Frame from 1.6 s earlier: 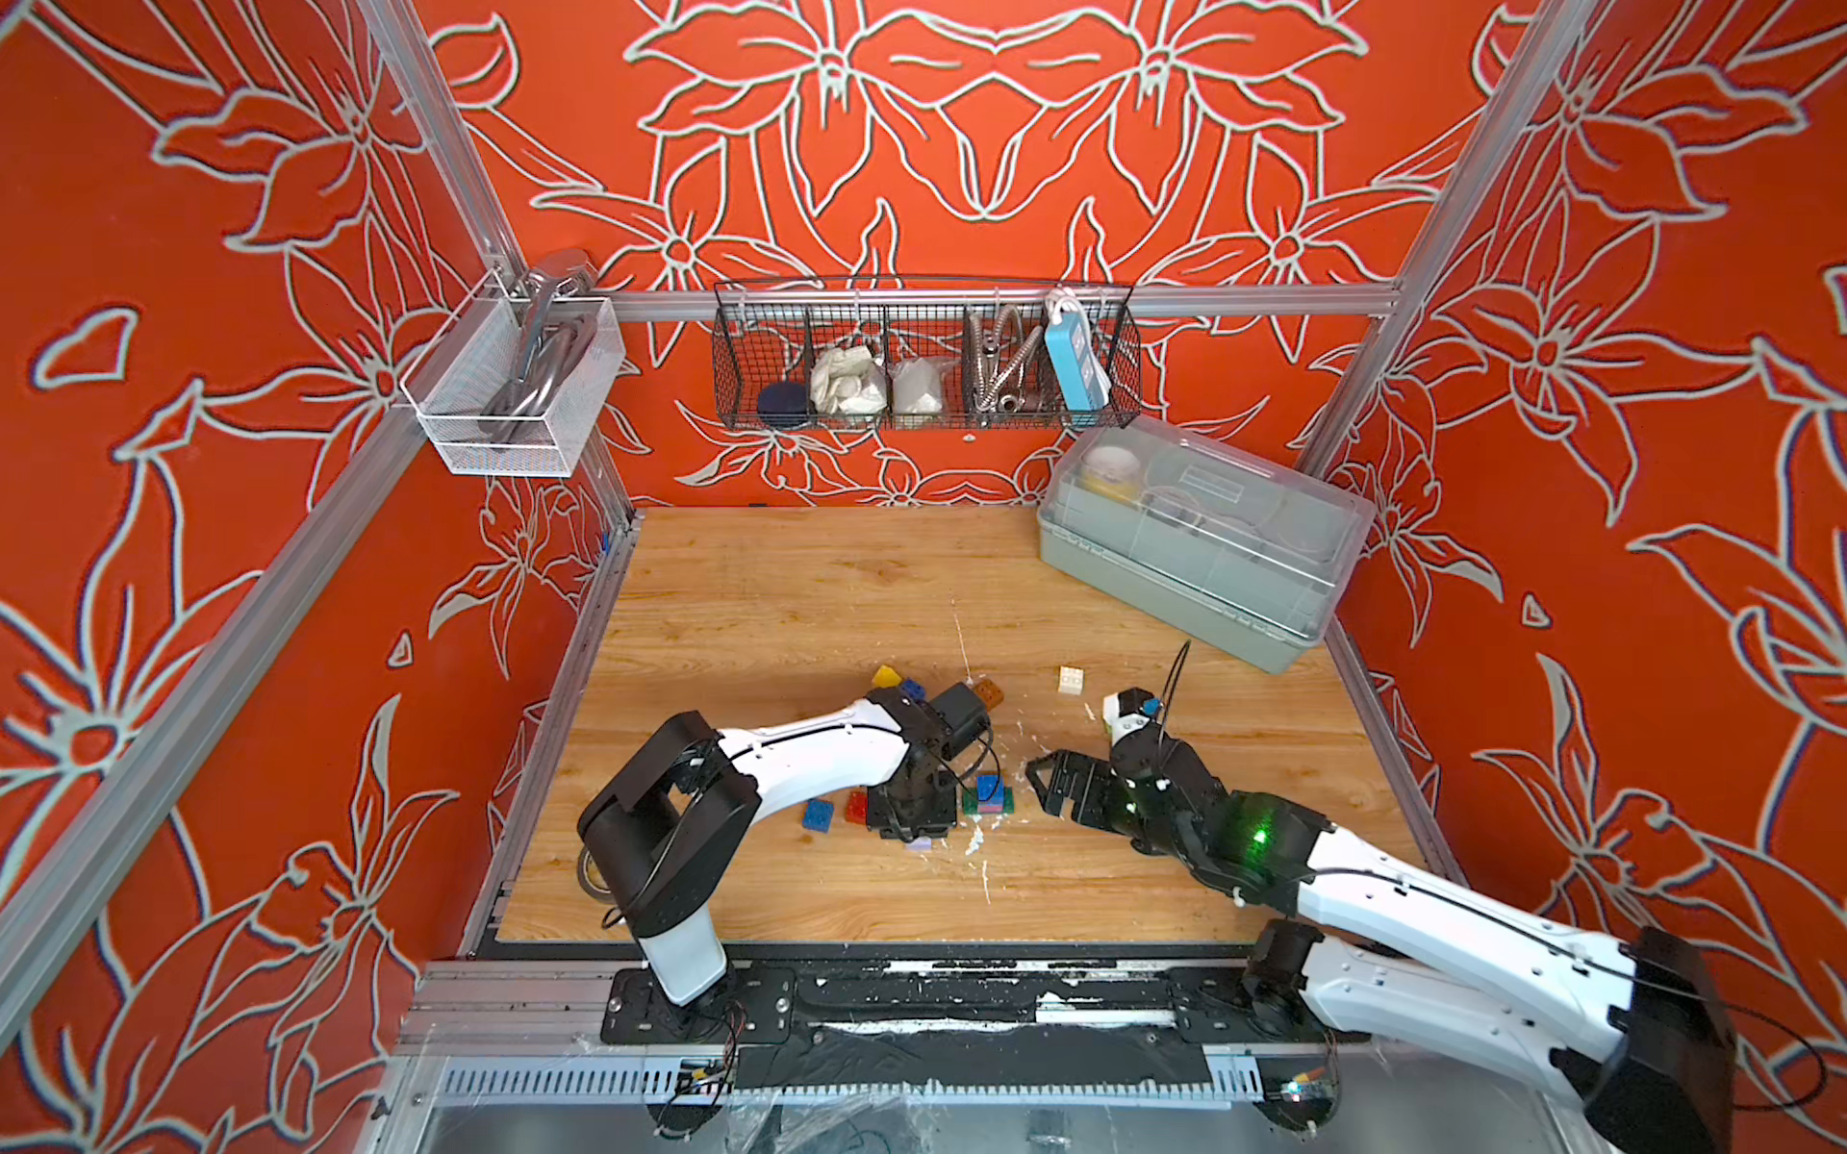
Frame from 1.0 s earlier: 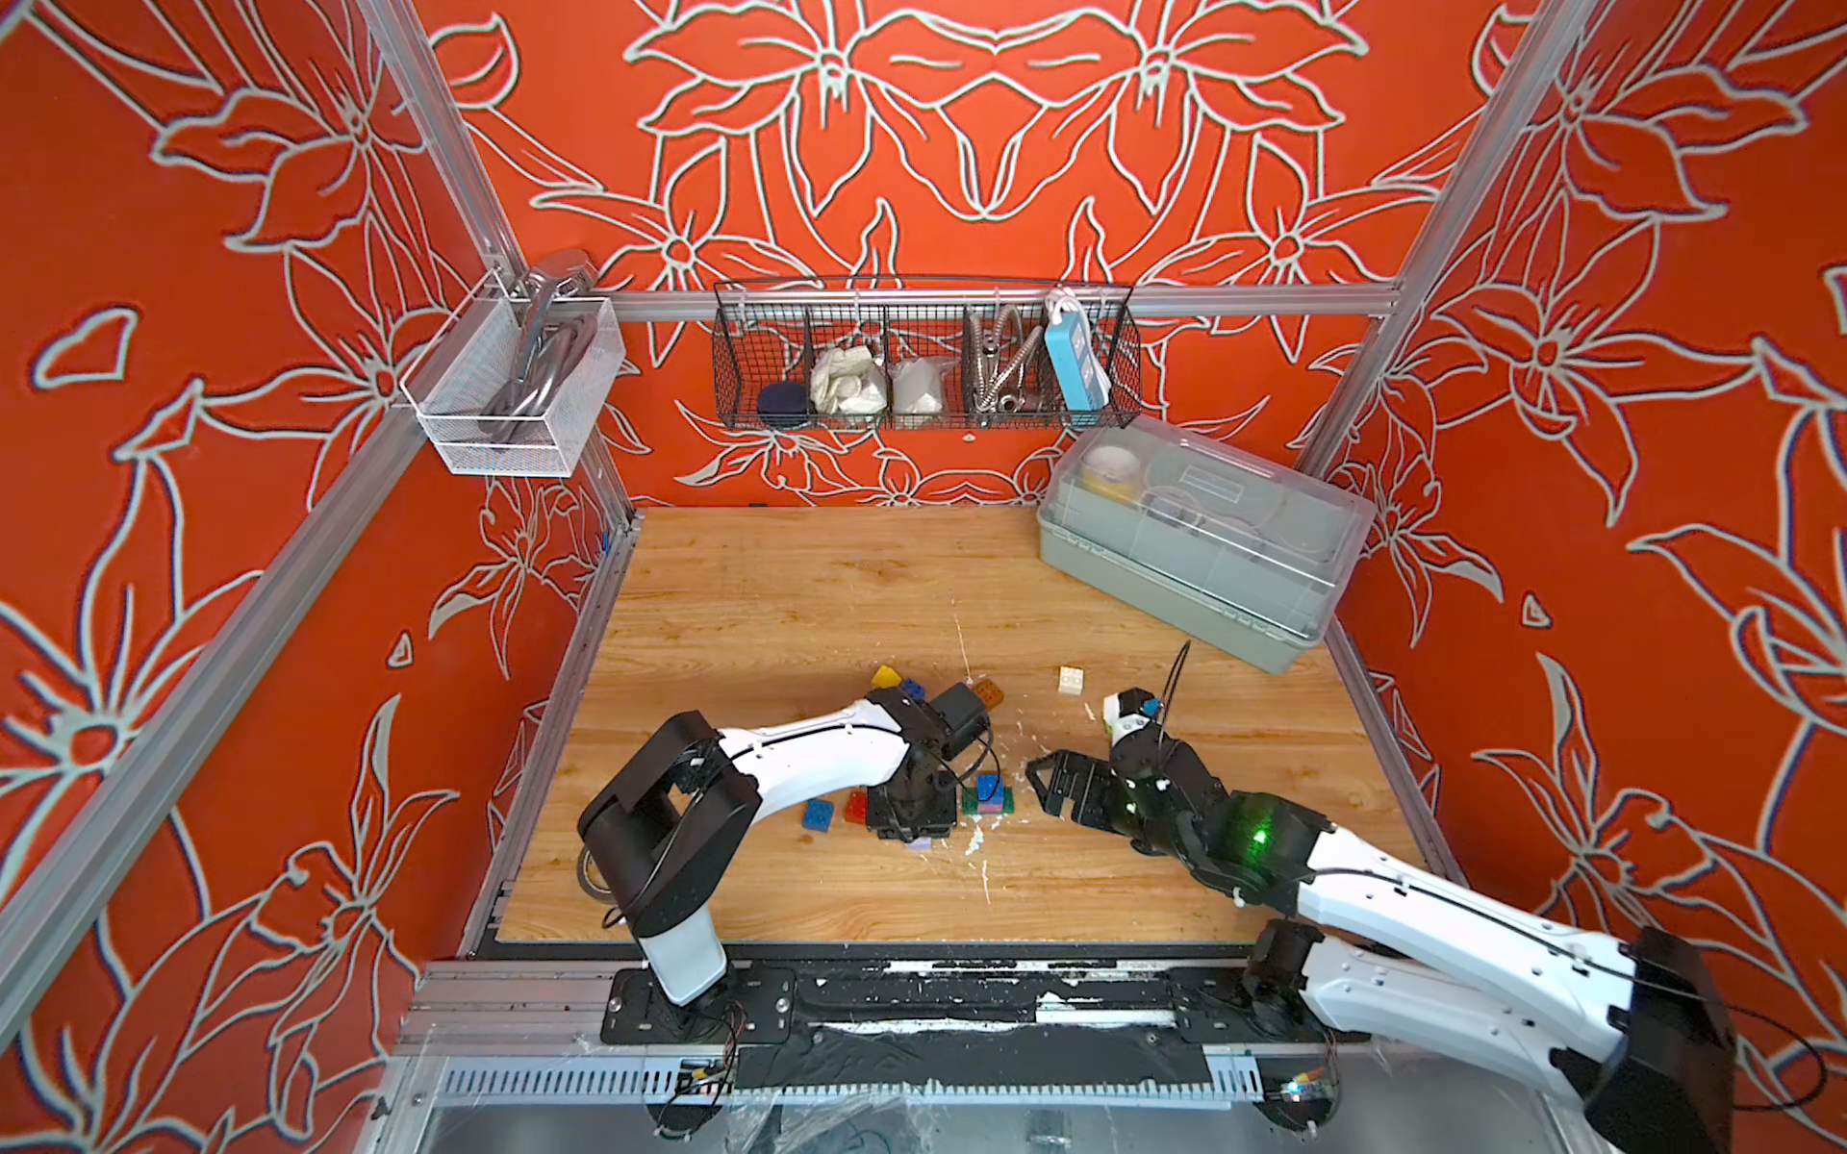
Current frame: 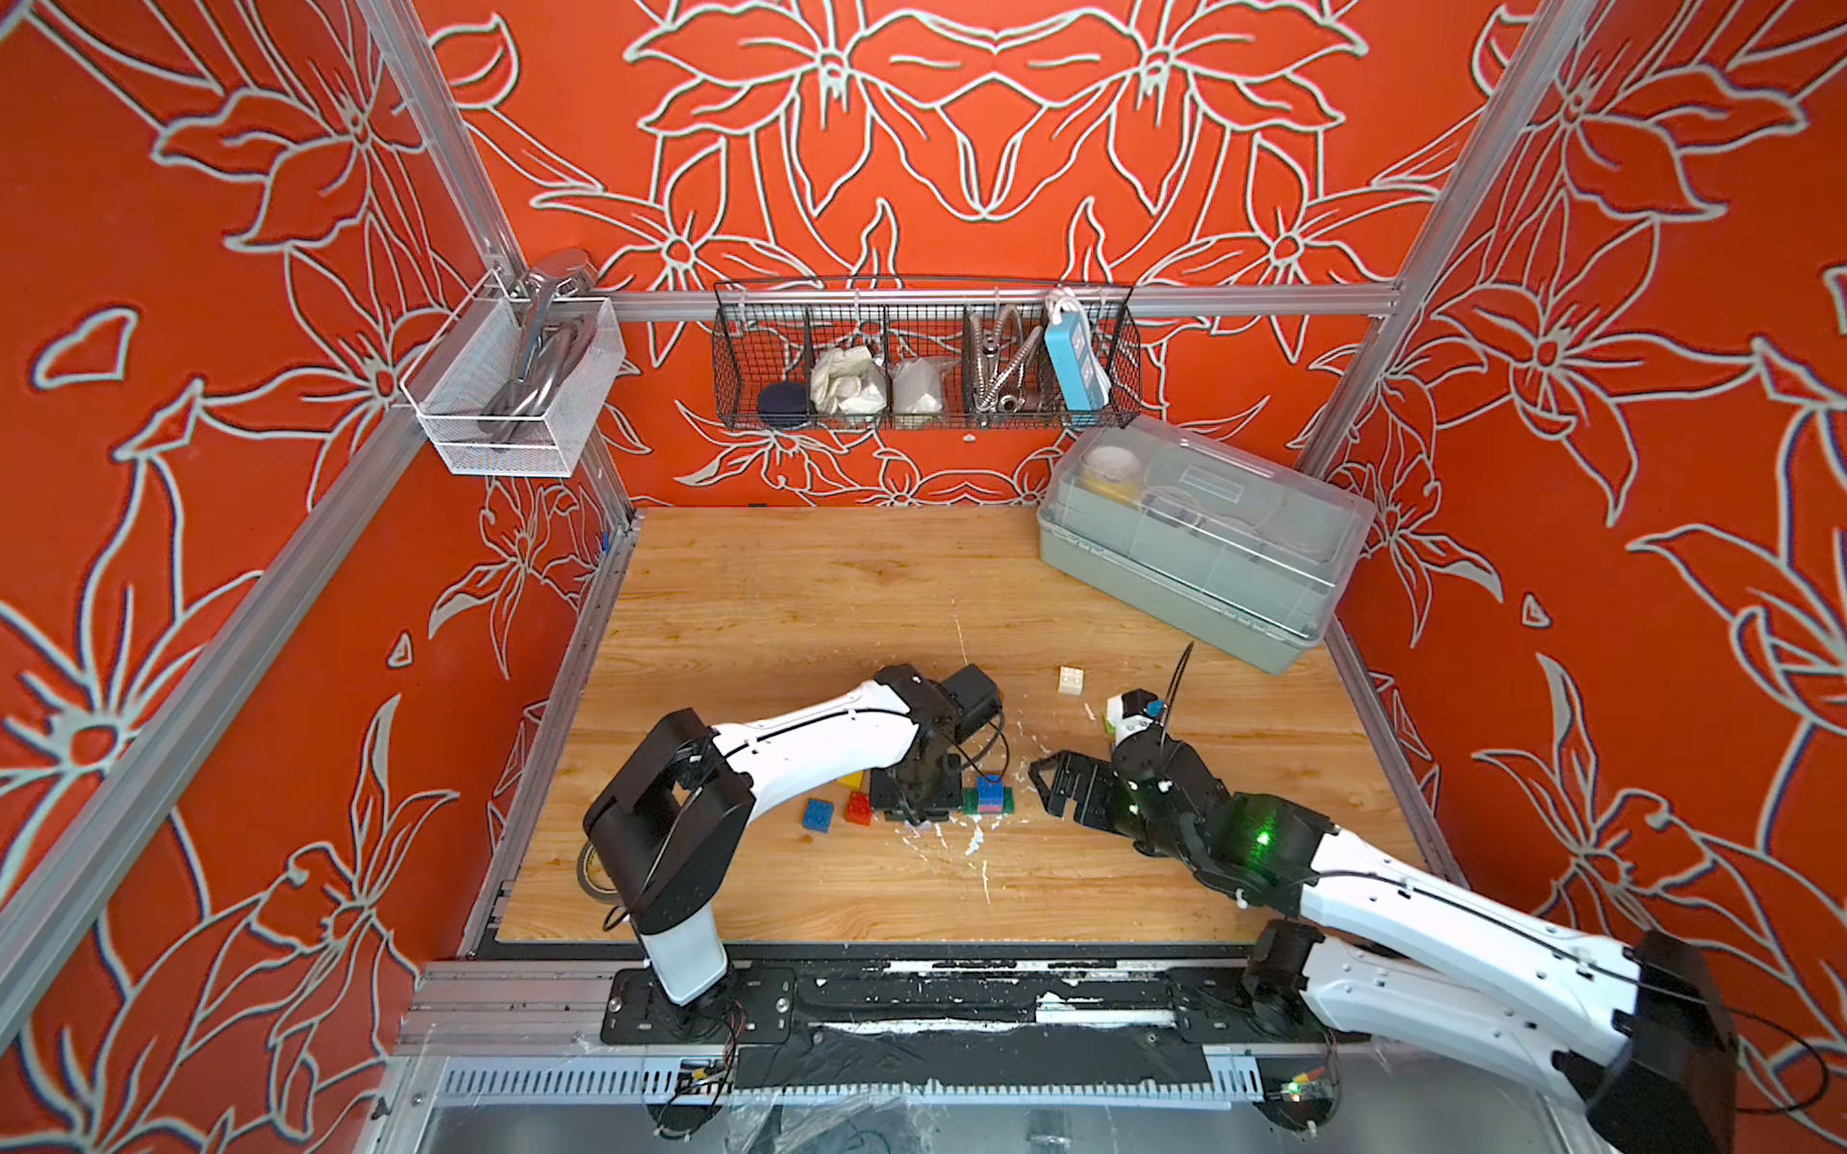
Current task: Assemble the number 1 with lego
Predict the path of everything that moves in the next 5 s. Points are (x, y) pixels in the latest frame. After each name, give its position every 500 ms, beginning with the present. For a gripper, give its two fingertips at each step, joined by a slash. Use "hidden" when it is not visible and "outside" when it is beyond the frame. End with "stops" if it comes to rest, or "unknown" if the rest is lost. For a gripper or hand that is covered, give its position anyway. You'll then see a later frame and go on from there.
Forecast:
robot's left gripper: (907, 817)/(931, 817) (971, 756)/(995, 755) (984, 777)/(1008, 776) (982, 782)/(1006, 782) stops

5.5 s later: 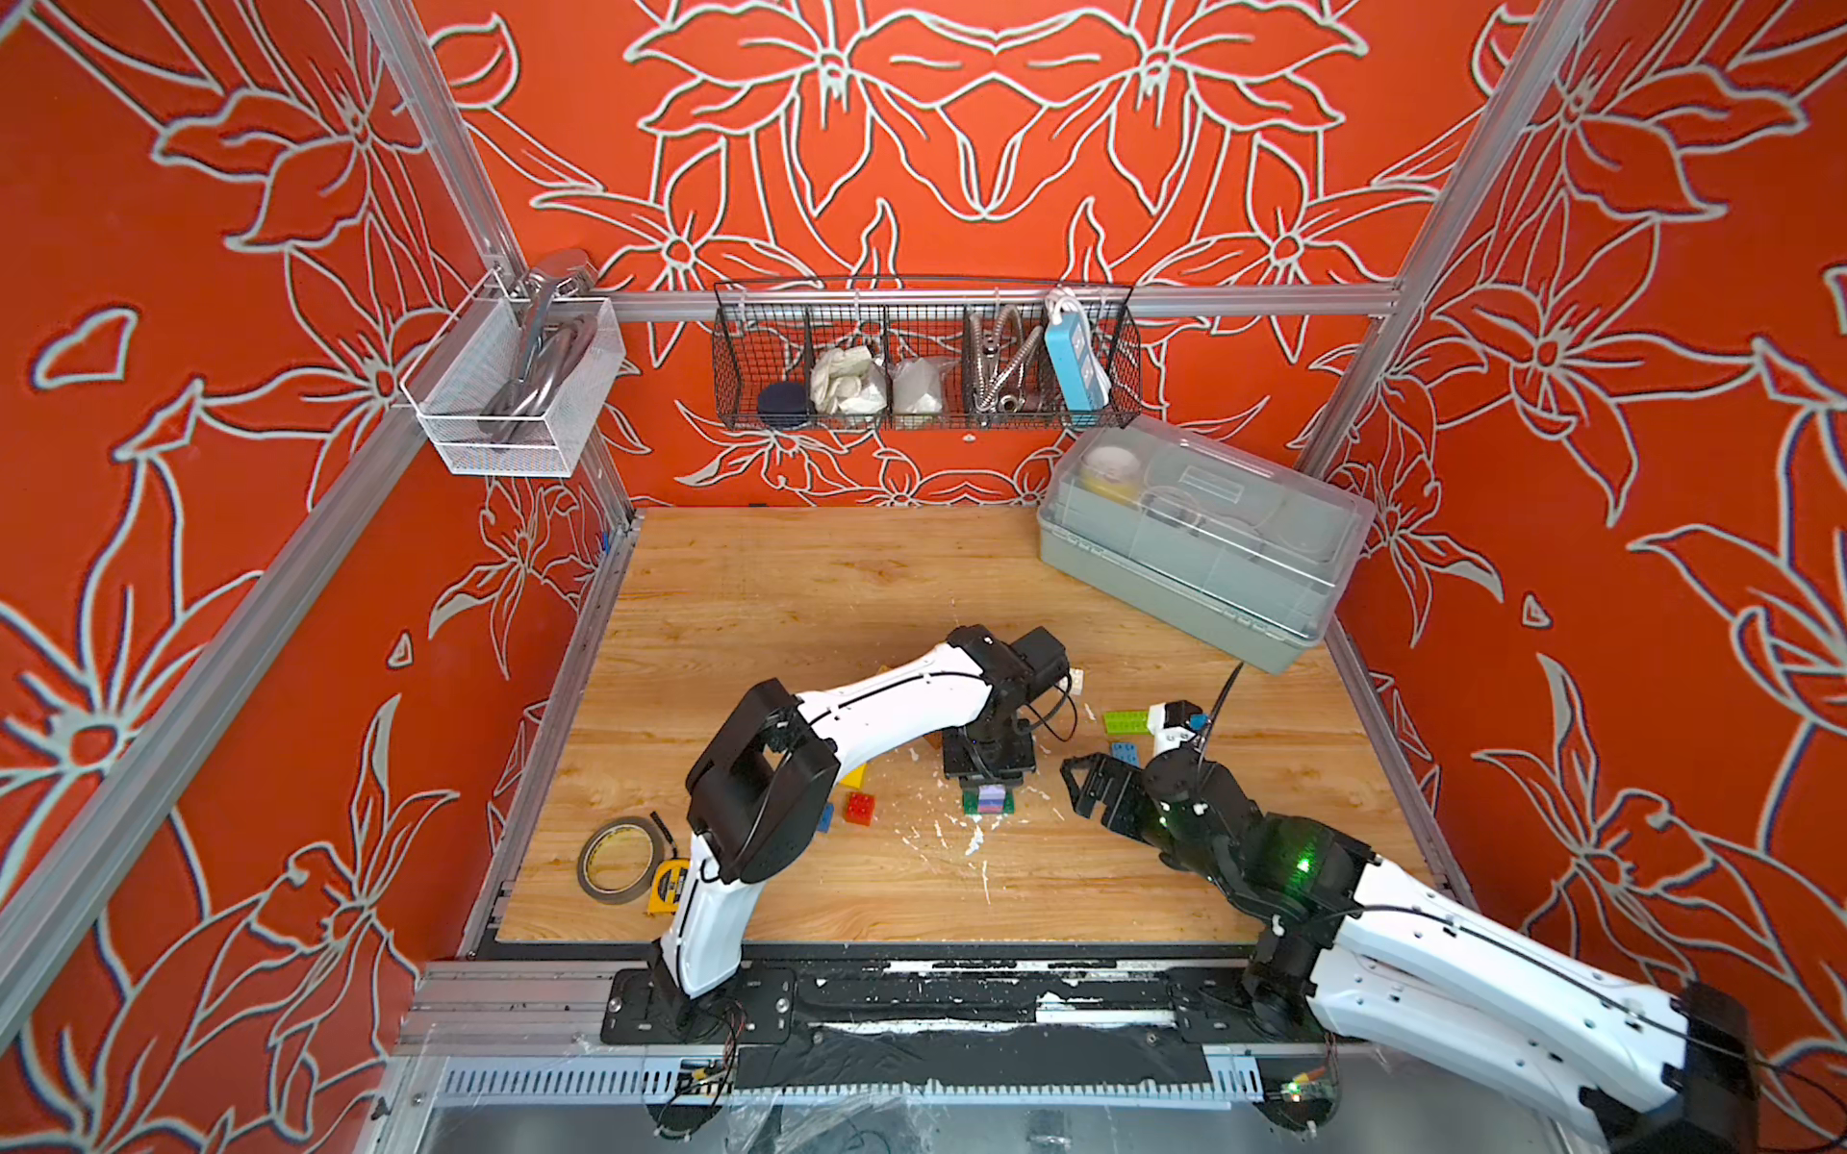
yellow lego brick: (851, 773) (851, 773) hidden hidden (851, 773) (851, 773) (851, 773) (851, 775) (881, 753) (893, 760) (898, 777)
robot's left gripper: (980, 796)/(1003, 794) (980, 795)/(1003, 795) (966, 803)/(1003, 805) (946, 778)/(1011, 785) (887, 739)/(967, 727) (823, 775)/(872, 728) (840, 767)/(875, 719) (839, 792)/(870, 751) (860, 767)/(885, 745) (892, 766)/(915, 761) (882, 788)/(922, 785)

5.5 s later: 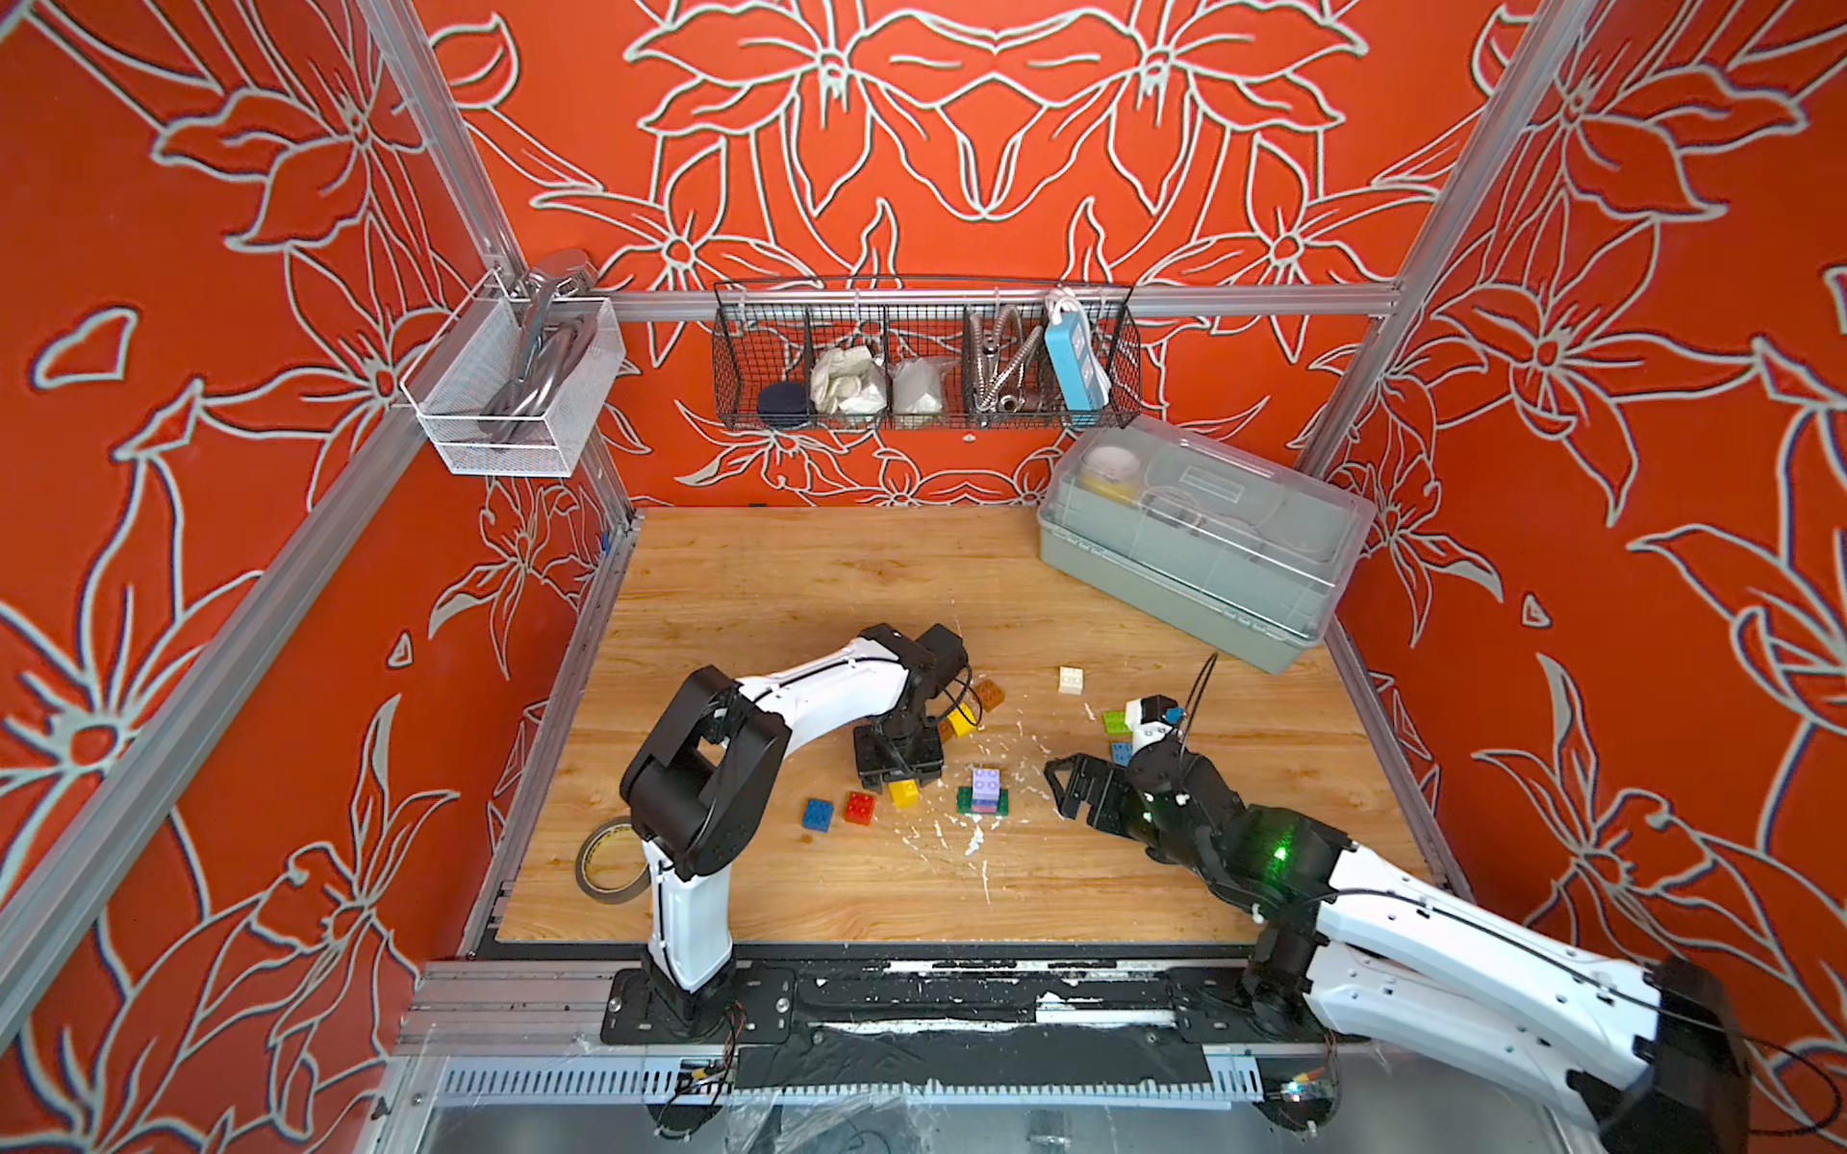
yellow lego brick: (903, 793) (903, 791) (903, 788) (919, 767) (972, 769) (984, 776) stops
robot's left gripper: (882, 789)/(922, 783) (892, 796)/(922, 787) (893, 792)/(916, 787) (899, 762)/(925, 761) (966, 763)/(992, 764) (976, 768)/(1001, 771) stops

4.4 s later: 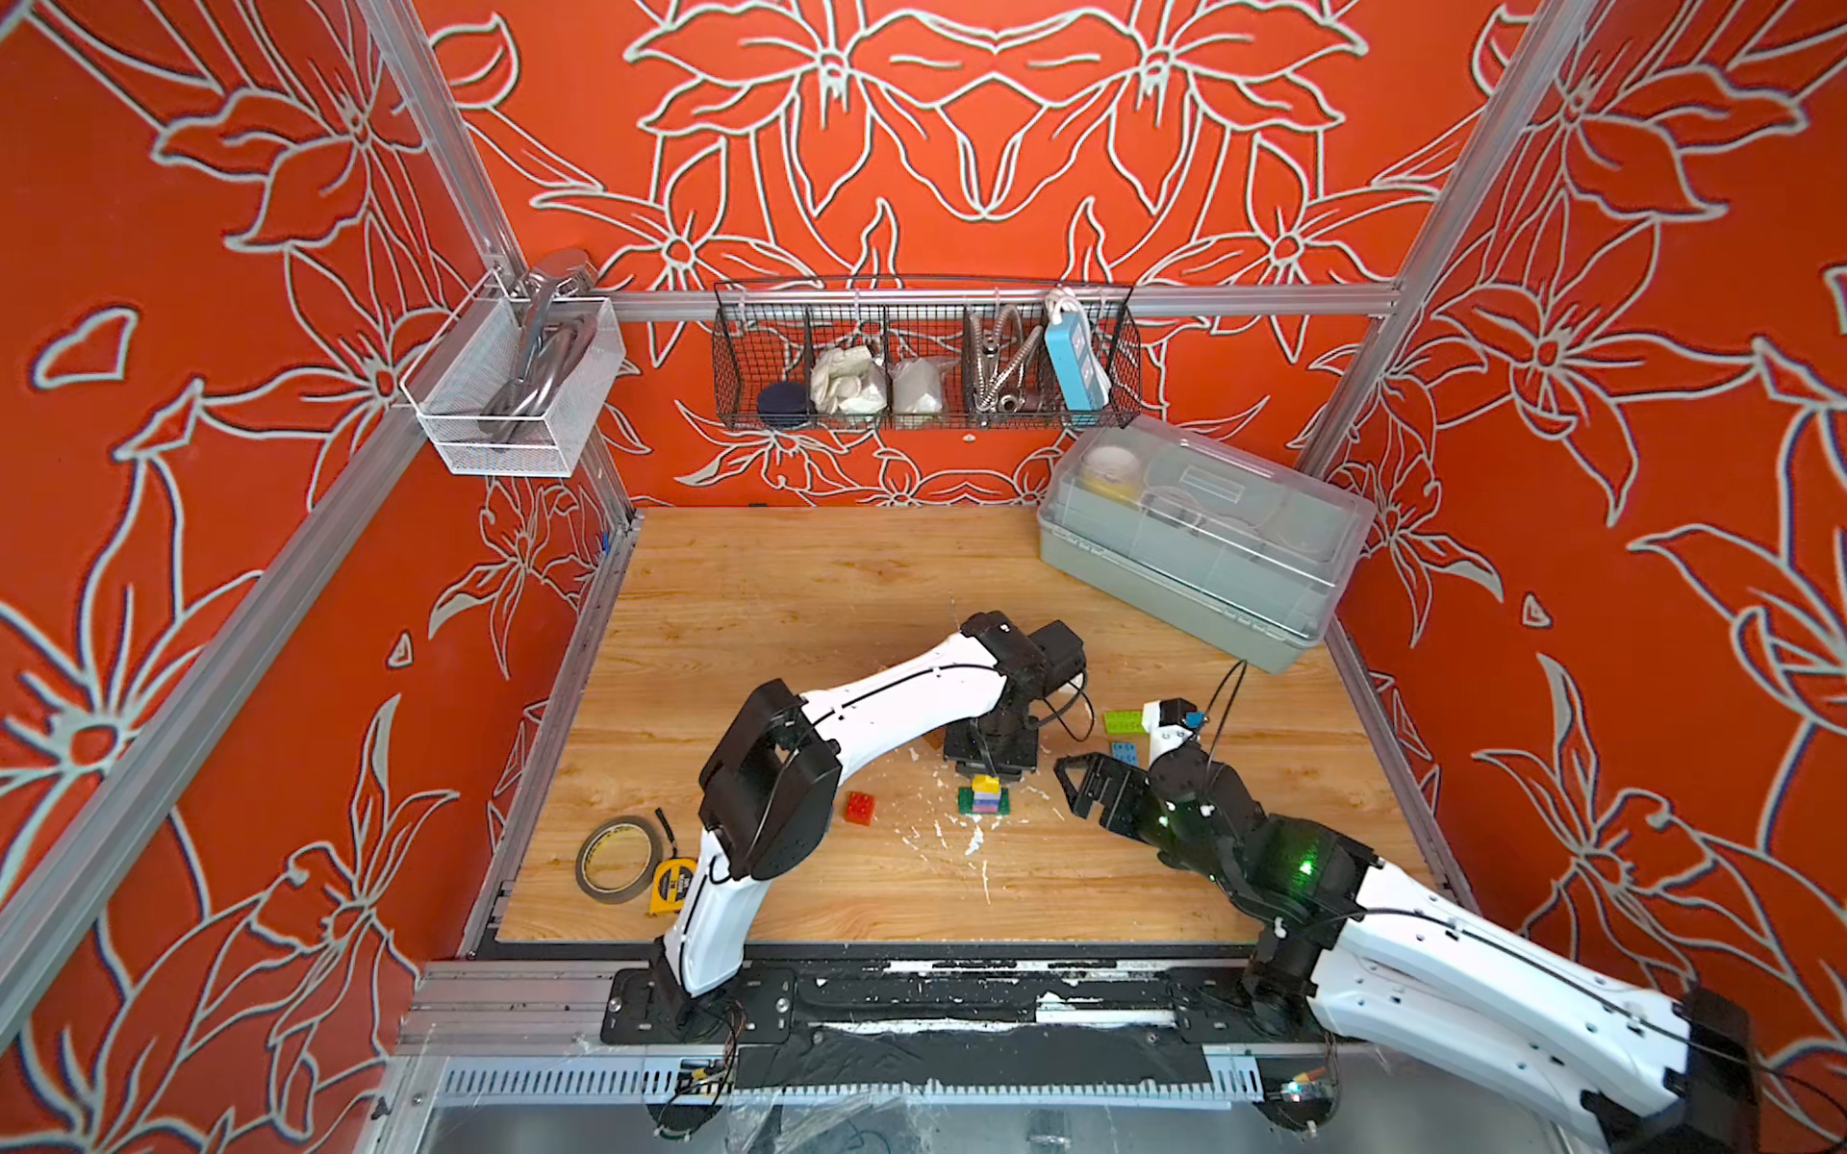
green, pink and blue lego stack: (984, 799) (984, 799) (984, 799) (984, 799) (984, 799) (984, 799) (984, 799) hidden hidden hidden (912, 758)
robot's left gripper: (977, 775)/(1001, 778) (977, 775)/(1001, 778) (978, 775)/(1002, 779) (978, 777)/(1002, 780) (975, 777)/(1005, 780) (970, 768)/(1025, 775) (912, 770)/(993, 772) (942, 791)/(1018, 798) (954, 789)/(1004, 796) (959, 777)/(984, 780) (872, 723)/(898, 724)

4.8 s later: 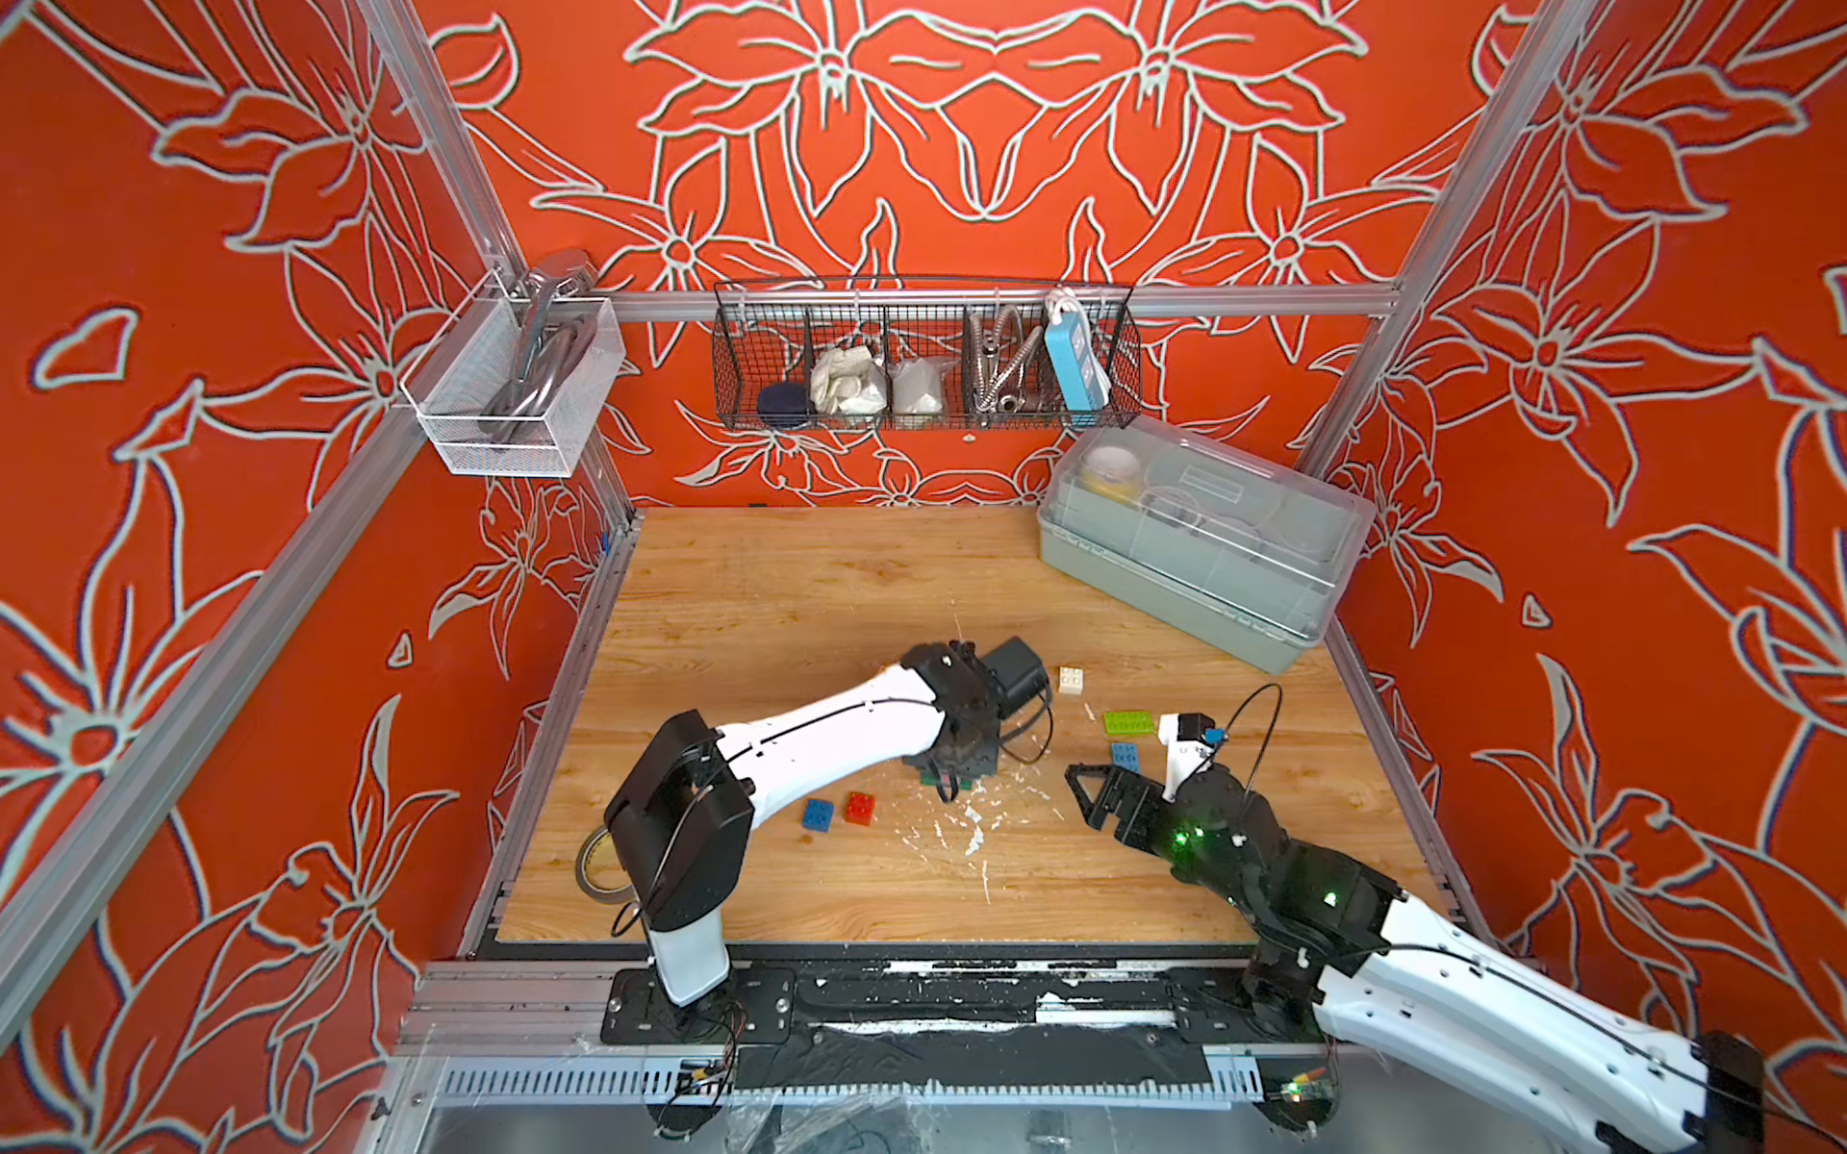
green, pink and blue lego stack: (950, 779) (856, 726) (821, 718) (824, 721) (829, 722) (831, 720) (831, 713) (831, 713) hidden hidden (828, 701)
robot's left gripper: (936, 752)/(961, 755) (821, 699)/(846, 697) (804, 702)/(827, 698) (813, 705)/(836, 701) (818, 707)/(841, 703) (816, 709)/(846, 705) (808, 687)/(854, 683) (855, 729)/(897, 721) (856, 739)/(874, 734) (821, 735)/(837, 730) (769, 743)/(819, 727)
robot's right gripper: (1069, 769)/(1122, 791) (1061, 775)/(1115, 794) (1059, 774)/(1110, 791) (1057, 773)/(1107, 789) (1055, 774)/(1106, 791) (1054, 774)/(1106, 791) (1049, 777)/(1103, 795) (1046, 782)/(1101, 800) (1048, 782)/(1103, 803) (1047, 784)/(1103, 804) (1007, 776)/(1066, 787)

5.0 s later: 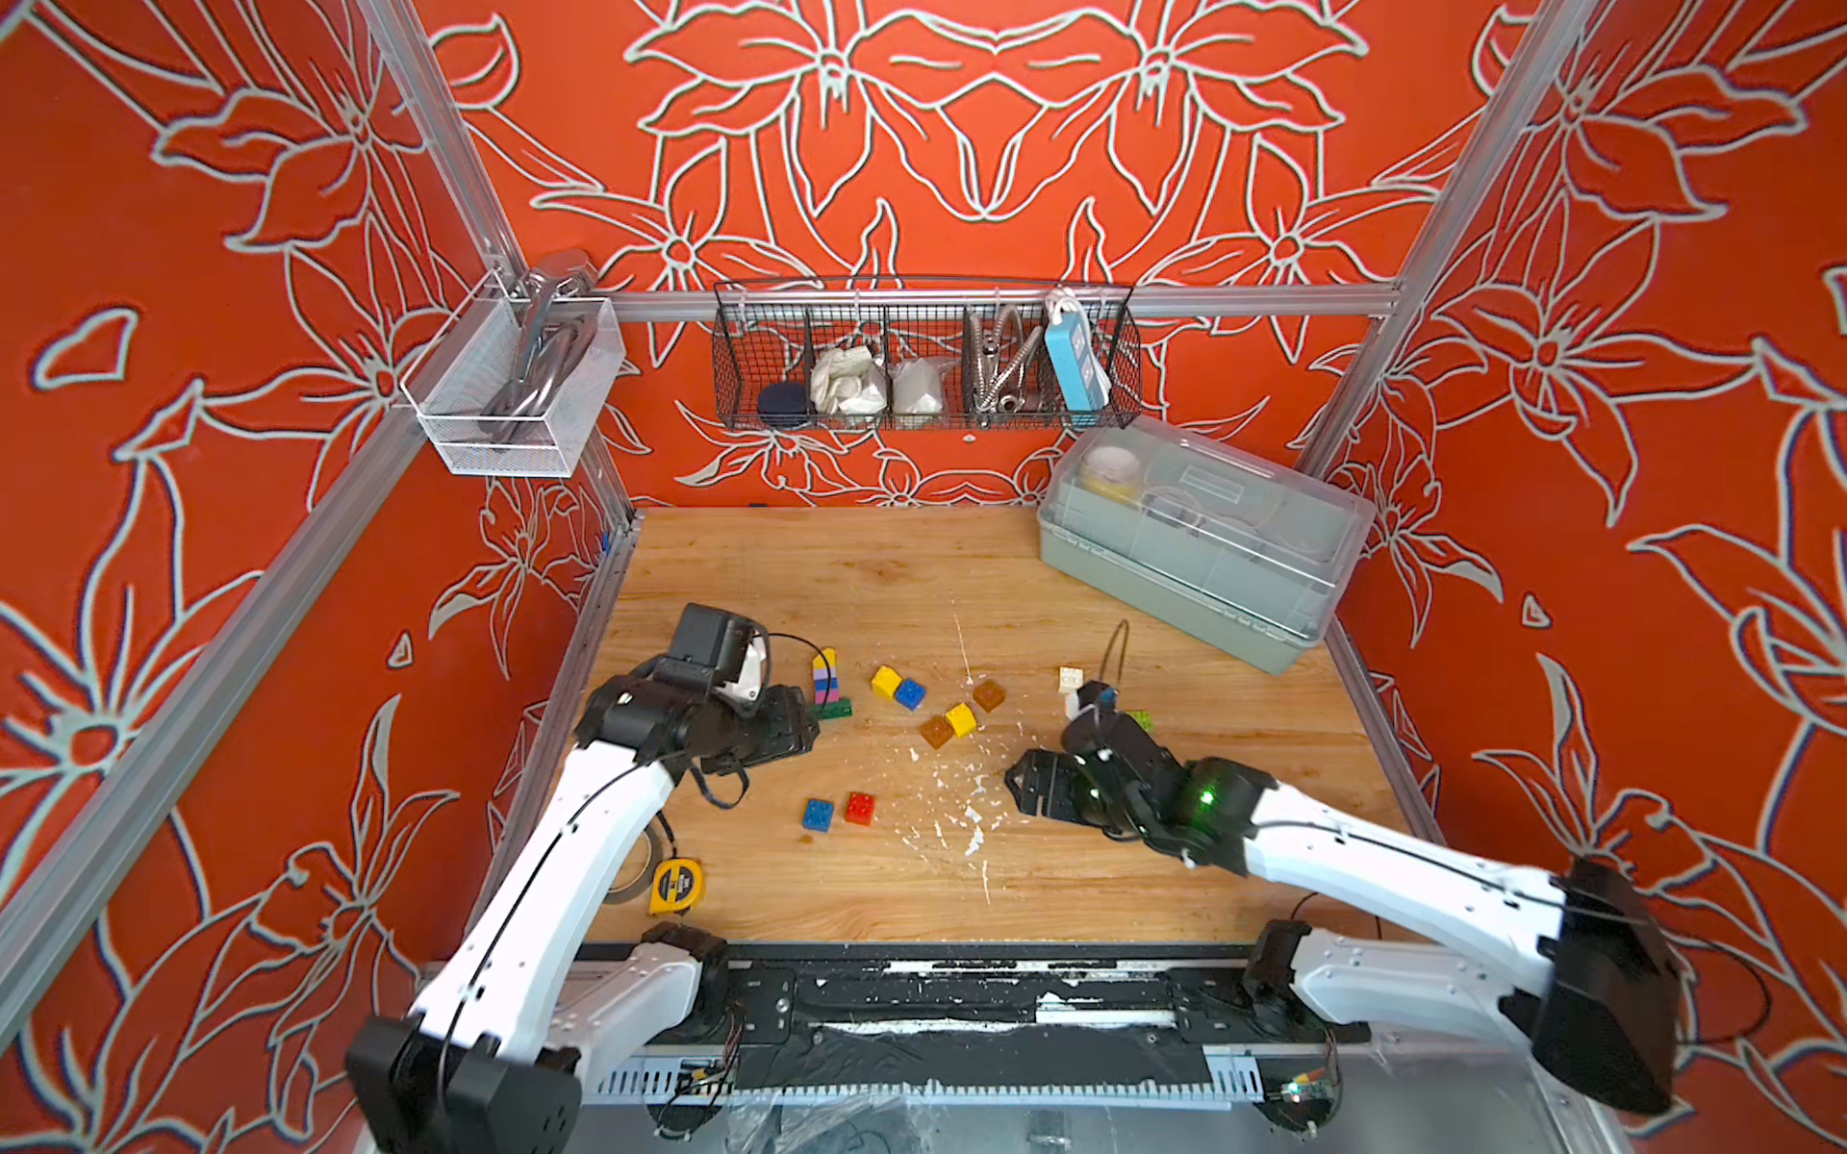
long light blue lego brick: hidden (1126, 765) (1126, 765) (1126, 766) (1093, 780) (1003, 811) (941, 828) (941, 816) hidden hidden hidden
robot's right gripper: (1007, 776)/(1066, 787) (995, 736)/(1060, 740) (1075, 724)/(1143, 734) (1080, 759)/(1145, 770) (1098, 765)/(1125, 767) (976, 810)/(1000, 801) (908, 835)/(951, 811) (947, 843)/(995, 820) (965, 824)/(1017, 805) (921, 820)/(983, 803) (917, 815)/(979, 804)

